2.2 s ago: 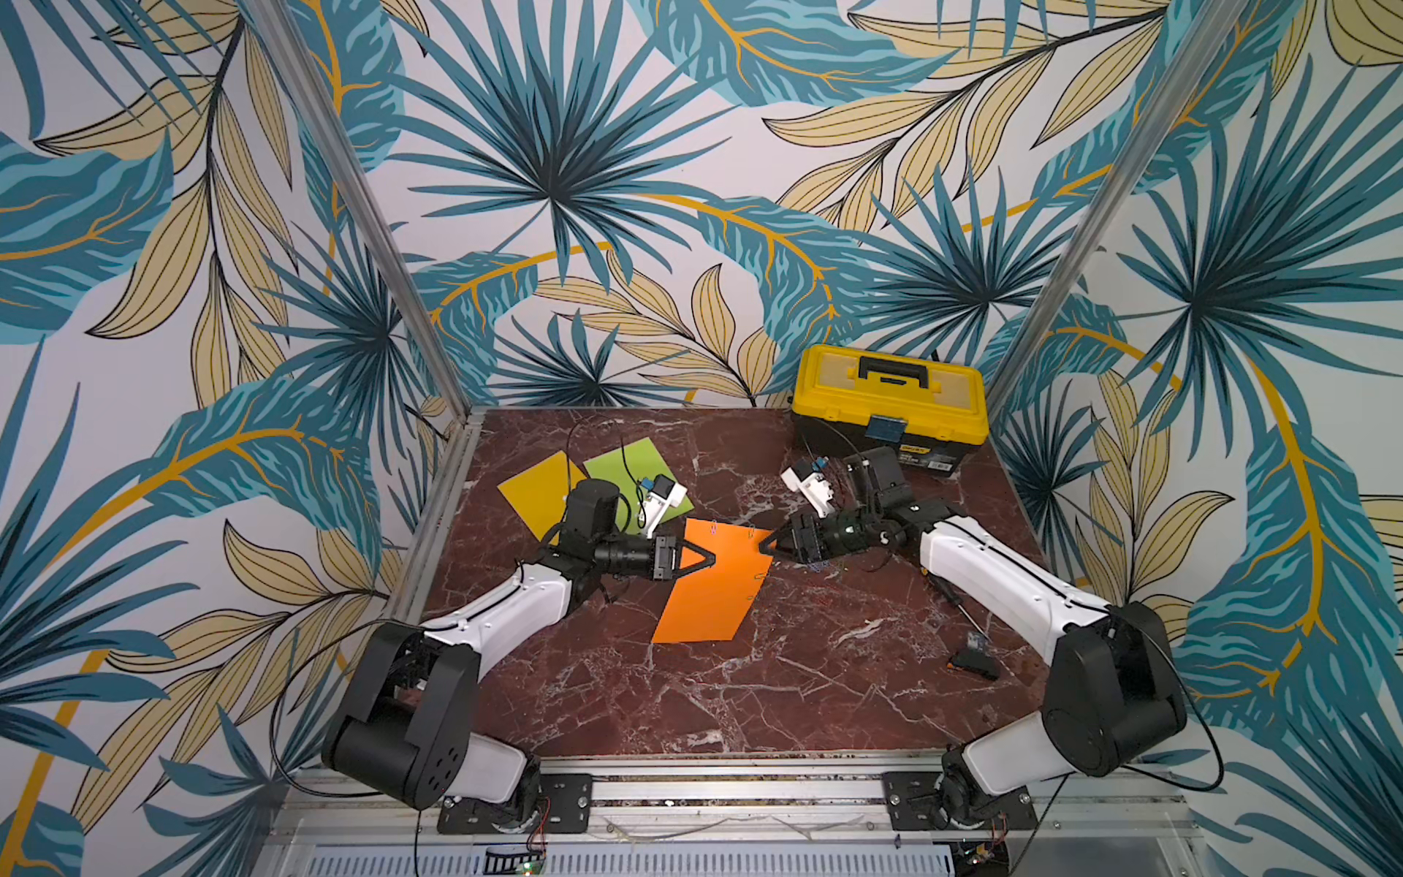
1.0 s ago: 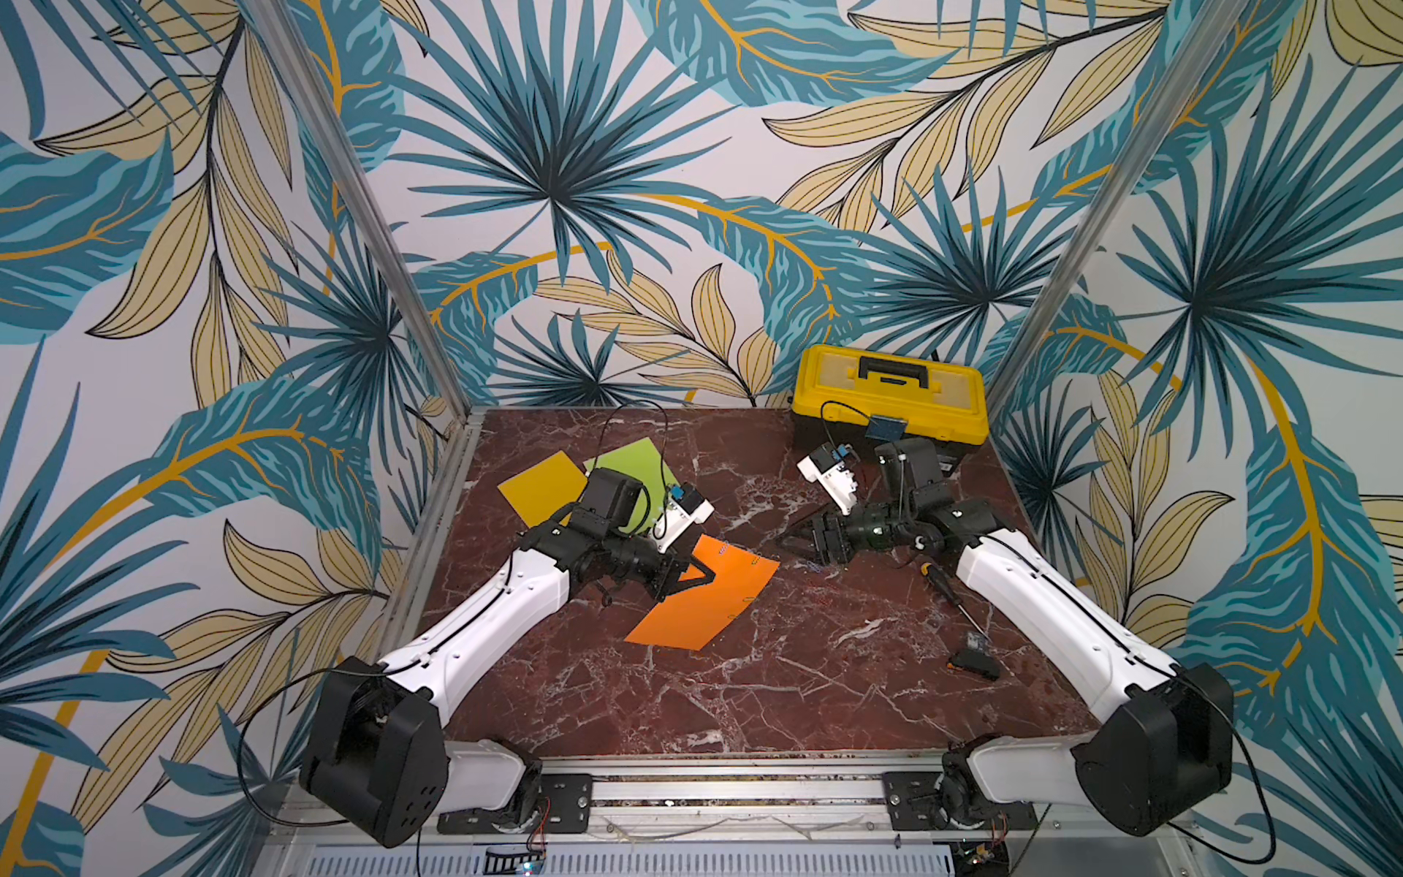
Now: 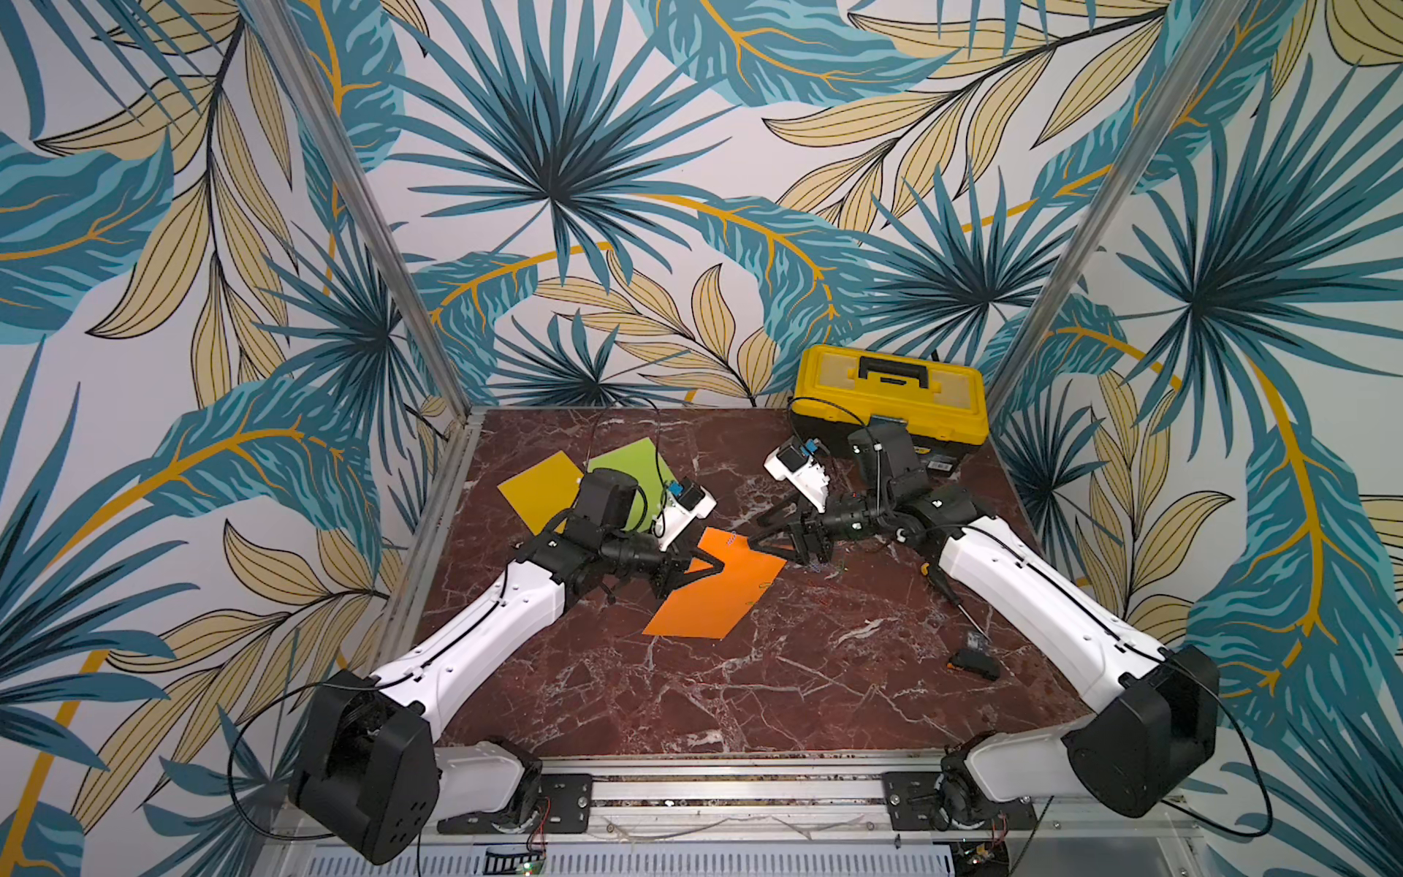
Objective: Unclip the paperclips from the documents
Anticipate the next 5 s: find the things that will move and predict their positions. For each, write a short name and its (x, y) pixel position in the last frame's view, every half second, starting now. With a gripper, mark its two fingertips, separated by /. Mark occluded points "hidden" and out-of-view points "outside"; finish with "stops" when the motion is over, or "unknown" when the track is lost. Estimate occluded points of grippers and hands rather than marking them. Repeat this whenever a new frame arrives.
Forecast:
robot's right gripper: (751, 543)/(758, 522) (743, 551)/(749, 531) (739, 552)/(744, 534) (736, 555)/(737, 543) (737, 559)/(738, 550) (738, 557)/(738, 554) (739, 555)/(739, 555) (740, 553)/(740, 553) (742, 548)/(742, 548) (746, 539)/(746, 539) (747, 537)/(747, 537)

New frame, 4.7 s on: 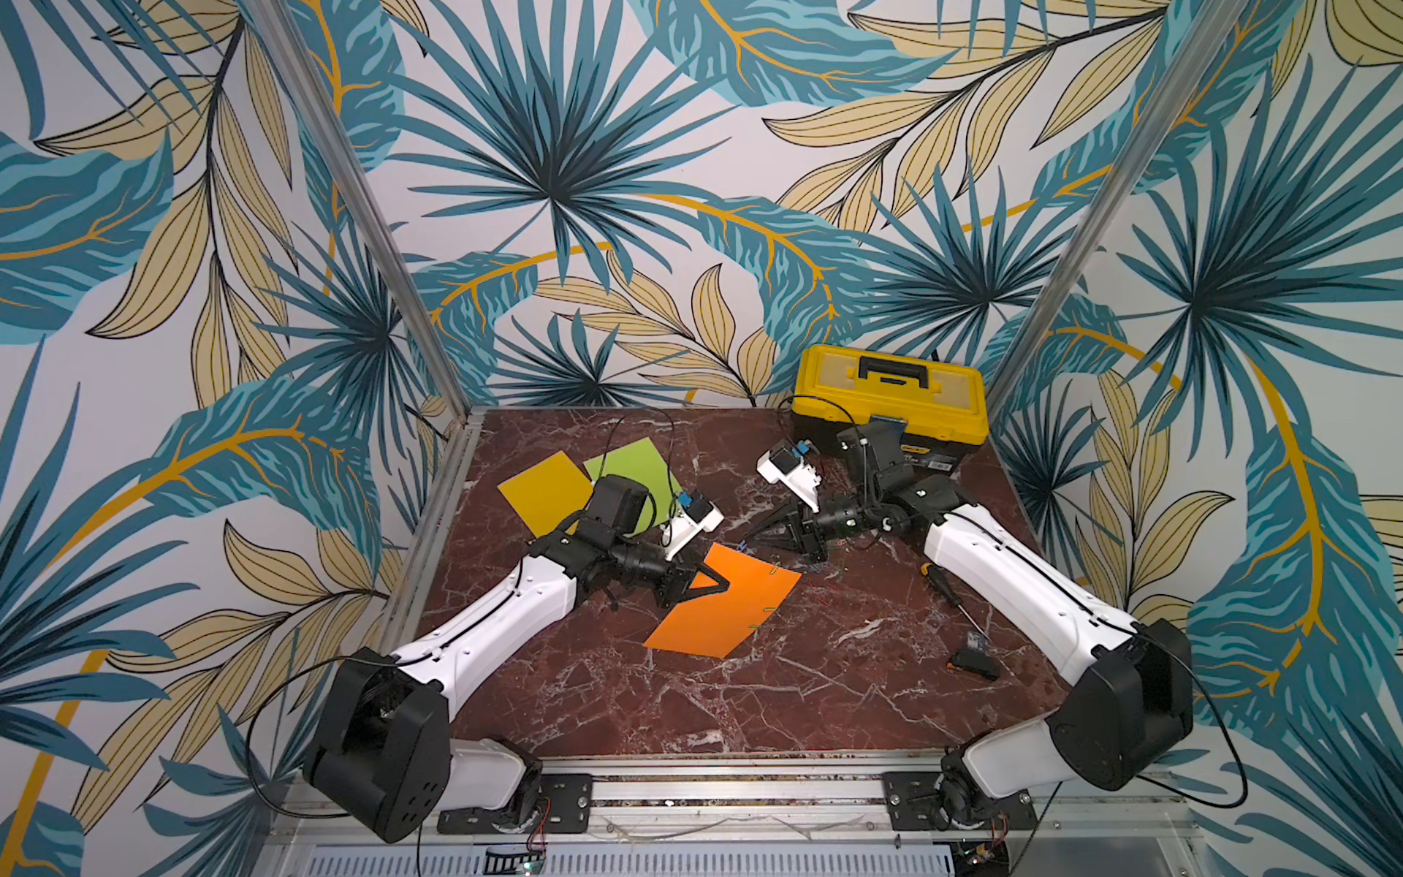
orange paper sheet: (723, 601) (721, 601) (721, 601) (721, 601) (721, 603) (721, 603) (720, 597) (714, 576) stops
robot's left gripper: (727, 585)/(727, 585) (726, 585)/(726, 586) (726, 585)/(726, 585) (725, 585)/(725, 585) (725, 585)/(725, 585) (725, 585)/(725, 585) (725, 585)/(725, 585) (714, 561)/(714, 561) (706, 540)/(706, 540) stops
robot's right gripper: (747, 538)/(747, 538) (752, 527)/(752, 527) (792, 515)/(792, 515) (812, 534)/(812, 534) (815, 540)/(815, 540) (817, 544)/(819, 545) (817, 545)/(826, 549) (815, 539)/(828, 540) (798, 544)/(811, 531) (773, 548)/(775, 522) (762, 548)/(761, 533)

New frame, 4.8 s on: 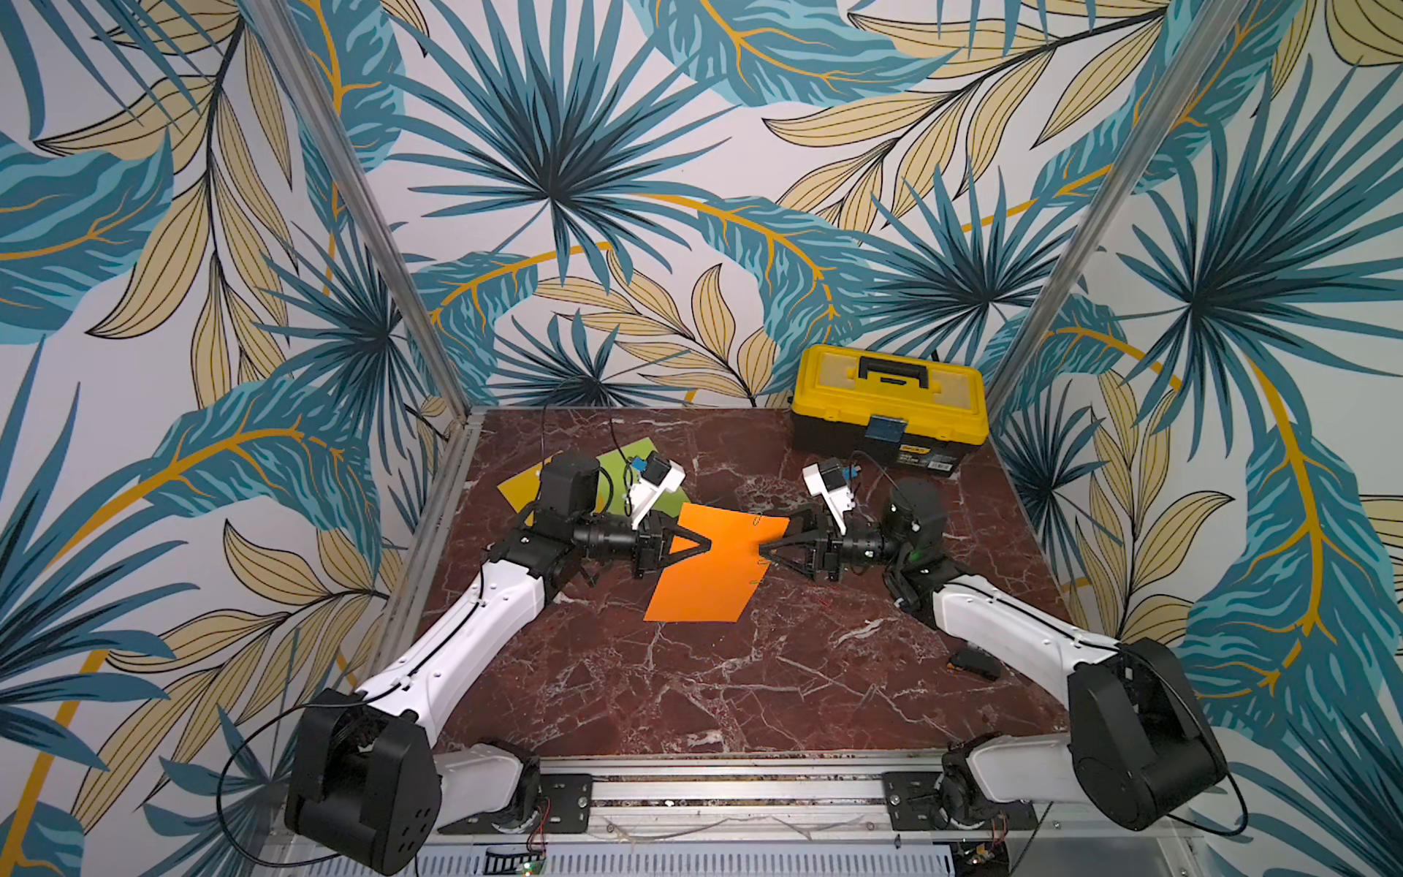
orange paper sheet: (715, 563) (716, 571) (718, 578) (718, 584) (714, 587) (710, 591) (706, 599) stops
robot's left gripper: (708, 544)/(708, 544) (708, 544)/(708, 544) (707, 544)/(708, 545) (711, 540)/(713, 545) (716, 541)/(716, 541) (713, 555)/(713, 555) (713, 566)/(713, 566) stops
robot's right gripper: (761, 549)/(761, 529) (763, 544)/(763, 538) (762, 543)/(762, 543) (761, 547)/(761, 547) (761, 548)/(761, 545) (761, 548)/(763, 530) (746, 547)/(746, 527) (750, 568)/(749, 551) stops

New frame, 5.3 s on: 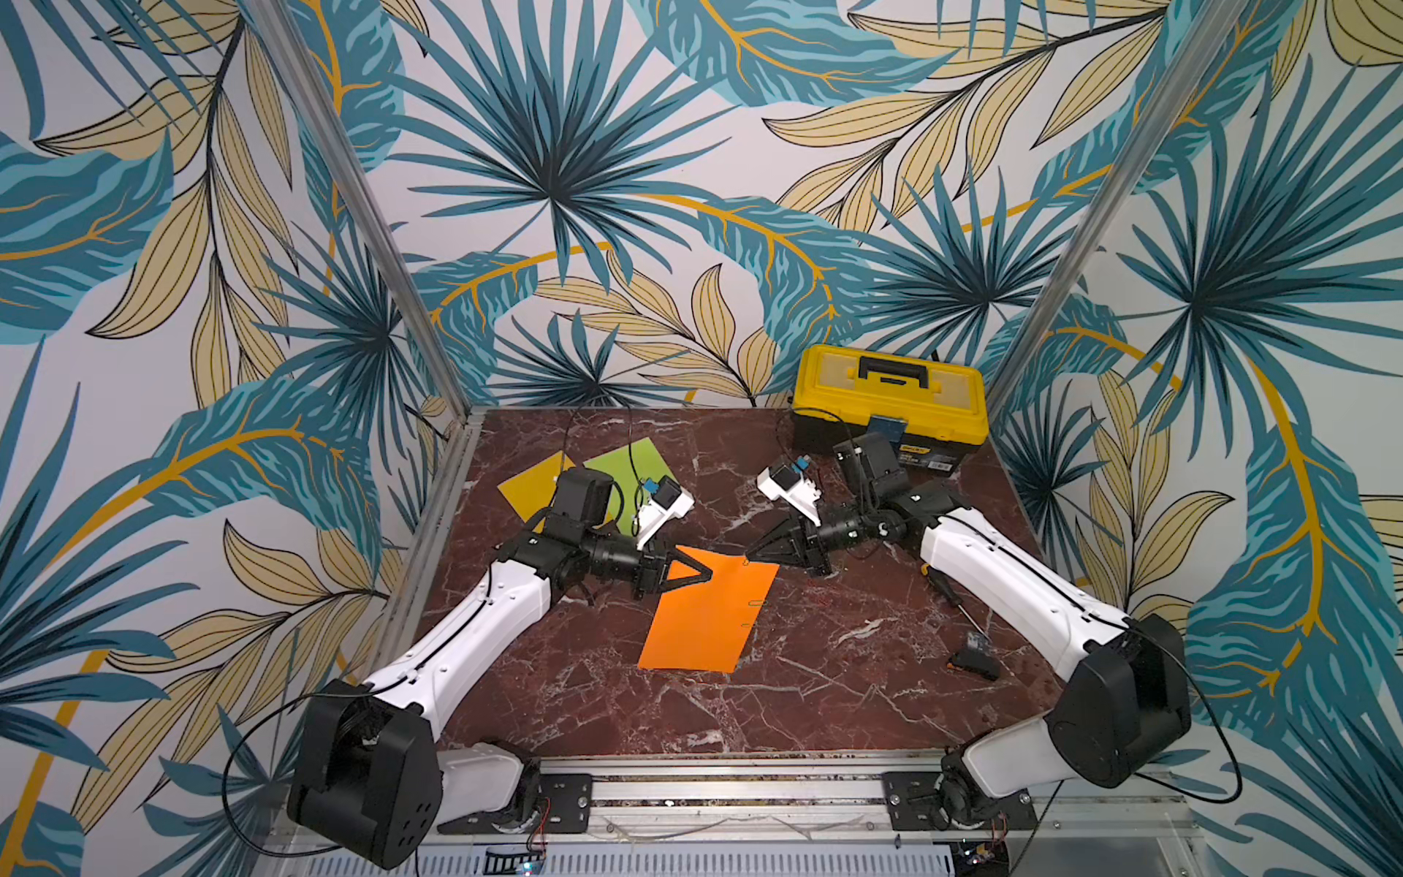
robot's right gripper: (748, 555)/(748, 554) (749, 556)/(749, 555) (750, 554)/(750, 553) (750, 549)/(750, 549) (763, 528)/(763, 528) (790, 535)/(790, 535) (799, 557)/(800, 557) (803, 563)/(804, 563) (806, 565)/(810, 567) stops

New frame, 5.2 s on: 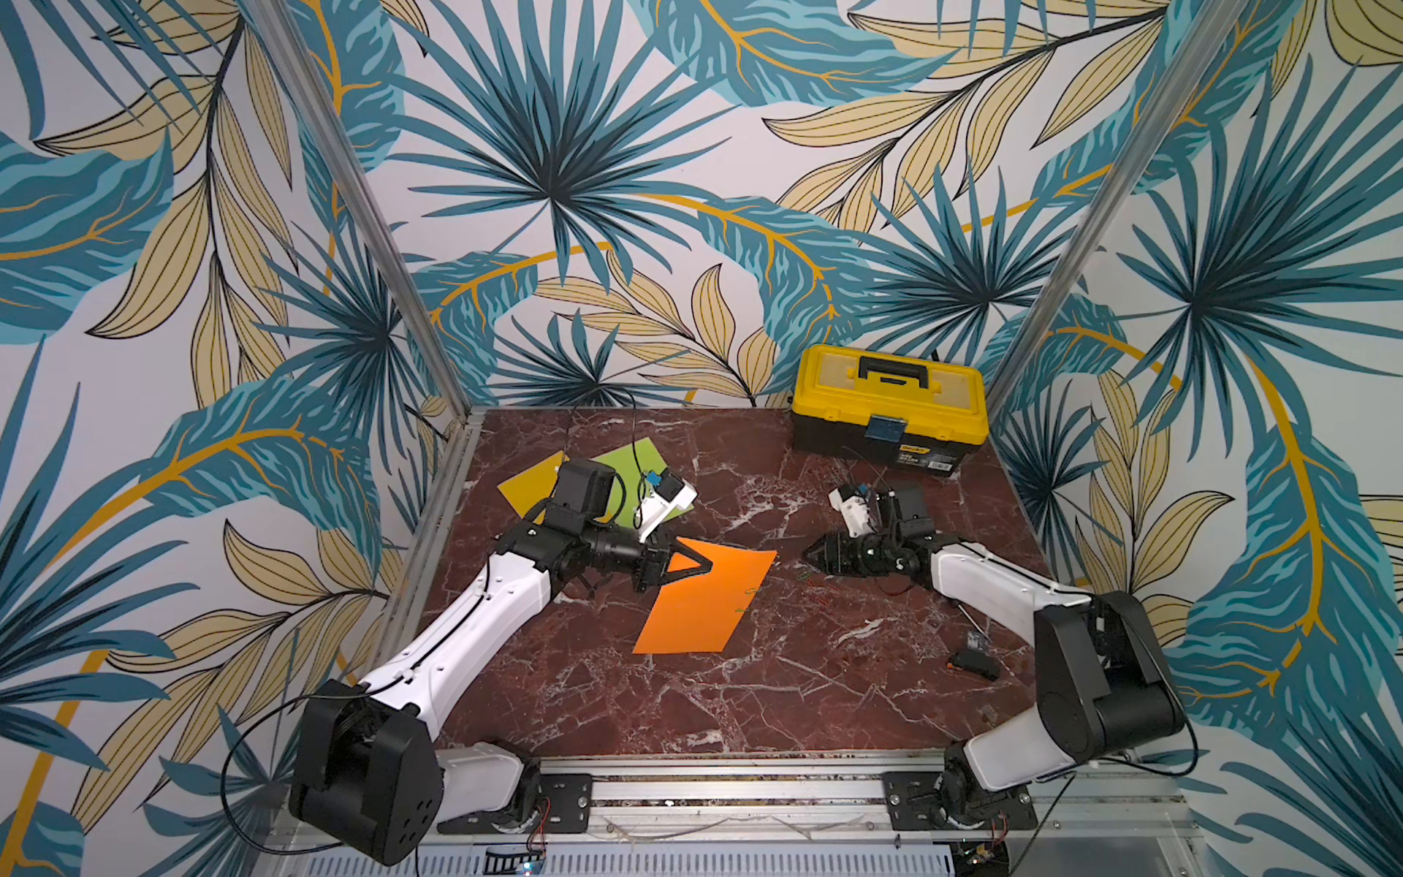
orange paper sheet: (704, 596) (713, 580) (722, 564) (725, 563) (727, 566) (728, 566) (731, 558) stops
robot's left gripper: (710, 566)/(710, 566) (718, 539)/(718, 539) (722, 530)/(722, 530) (724, 530)/(724, 530) (724, 529)/(724, 529) (723, 528)/(724, 529) (720, 535)/(722, 540) (720, 538)/(721, 538) (720, 536)/(720, 536) stops
robot's right gripper: (804, 555)/(818, 556) (800, 549)/(809, 541) (781, 549)/(786, 535) (762, 550)/(763, 534) (762, 546)/(762, 540) (763, 542)/(763, 542) (766, 533)/(766, 533) (768, 527)/(768, 527) (771, 529)/(773, 521) (772, 533)/(775, 519) (772, 541)/(774, 528)

